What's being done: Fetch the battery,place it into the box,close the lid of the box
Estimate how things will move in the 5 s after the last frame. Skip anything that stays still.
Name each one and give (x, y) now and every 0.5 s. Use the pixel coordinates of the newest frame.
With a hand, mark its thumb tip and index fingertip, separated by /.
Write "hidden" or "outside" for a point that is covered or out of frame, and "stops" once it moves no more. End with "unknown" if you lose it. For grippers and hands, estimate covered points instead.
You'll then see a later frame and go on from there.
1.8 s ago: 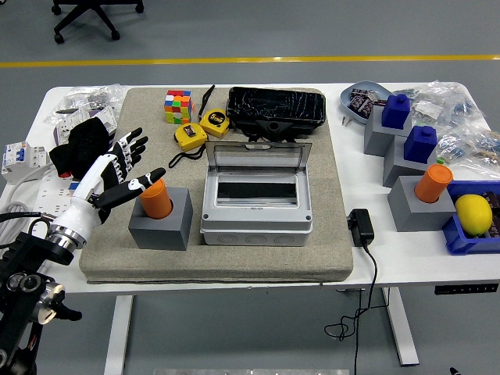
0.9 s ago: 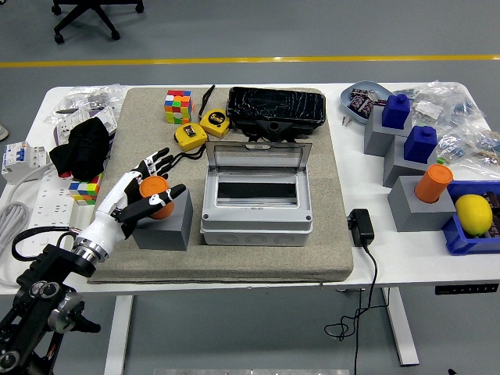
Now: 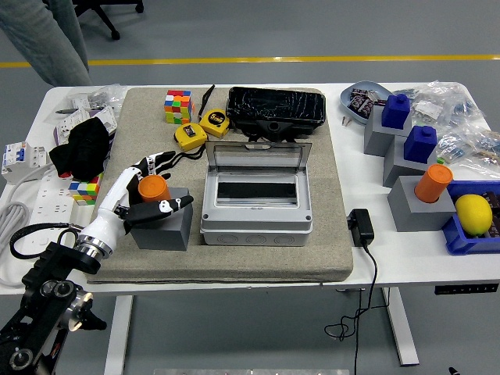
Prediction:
orange cylindrical battery: (155, 198) (155, 198) (155, 198) (158, 197) (159, 196) (156, 196) (150, 195) (148, 195) (147, 189) (152, 171) (208, 179)
left robot hand: (192, 198)/(174, 154) (190, 194)/(174, 156) (195, 198)/(179, 162) (197, 198)/(180, 172) (199, 197)/(181, 182) (195, 192)/(173, 183) (189, 191)/(164, 183) (186, 188)/(160, 182) (188, 179)/(162, 171) (203, 169)/(171, 151) (259, 194)/(230, 149)
human hand on the left: outside (60, 53)/(67, 56) (110, 28)/(109, 31) (136, 35)/(134, 38) (155, 42)/(153, 47) (154, 48)/(151, 54) (154, 52)/(151, 58) stops
human hand on the right: outside (167, 26)/(171, 30) (239, 61)/(245, 70) (242, 100)/(243, 122) (242, 131)/(238, 162) (241, 131)/(236, 162) (244, 129)/(240, 161) stops

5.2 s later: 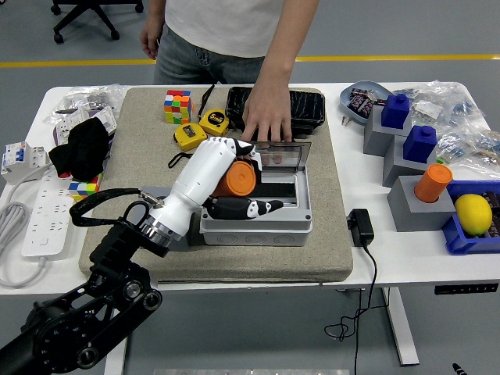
orange cylindrical battery: (230, 182) (268, 217) (263, 207) (258, 196) (257, 195) (256, 191) (255, 190) (254, 190) (265, 192) stops
left robot hand: (282, 204)/(254, 148) (312, 248)/(302, 194) (304, 236)/(295, 186) (301, 224)/(289, 175) (309, 220)/(288, 173) (308, 215)/(287, 170) (307, 213)/(285, 169) (306, 213)/(284, 171) (309, 209)/(300, 176) (327, 205)/(320, 166) (332, 173)/(323, 134)

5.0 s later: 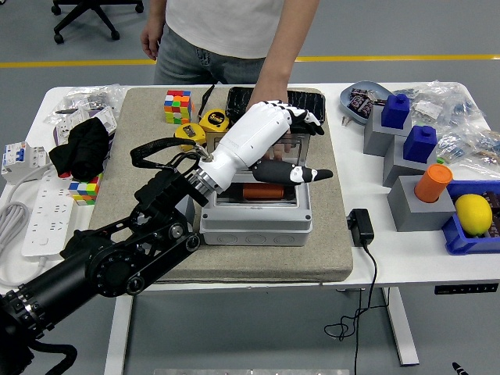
transparent box lid: (258, 152) (258, 152) (258, 152) (258, 154) (258, 162) (258, 175) (258, 187) stops
left robot hand: (332, 173)/(323, 134) (312, 145)/(291, 97) (299, 157)/(276, 113) (300, 168)/(276, 130) (304, 176)/(276, 148) (311, 197)/(282, 170) (312, 208)/(282, 180) (300, 138)/(285, 116) (163, 76)/(182, 61) (64, 65)/(97, 58) (66, 94)/(86, 89)
human hand on the left: (155, 53)/(153, 59) (156, 53)/(154, 59) (157, 53)/(155, 59) (156, 53)/(154, 59) (155, 52)/(153, 58) (153, 50)/(150, 56) (133, 37)/(130, 43) outside outside outside outside
human hand on the right: (246, 128)/(243, 159) (246, 128)/(243, 159) (246, 128)/(243, 159) (245, 128)/(243, 158) (243, 127)/(243, 156) (240, 126)/(242, 152) (239, 125)/(242, 152) (155, 88)/(165, 99) outside outside outside

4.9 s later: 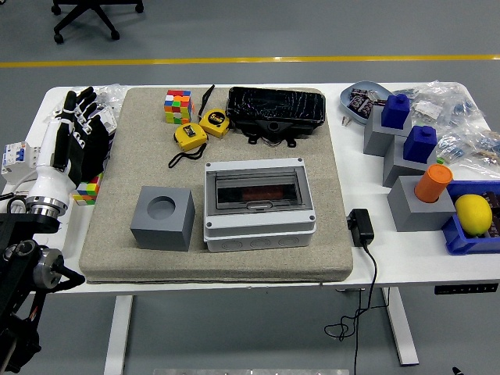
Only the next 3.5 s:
left robot hand: (71, 92)/(91, 88) (45, 99)/(64, 94) (39, 100)/(59, 95) (47, 100)/(69, 96) (59, 99)/(80, 96) (59, 102)/(86, 103) (61, 105)/(82, 102) (64, 107)/(87, 105)
right robot hand: (454, 369)/(491, 373) (459, 355)/(496, 373) (455, 359)/(492, 373) stops

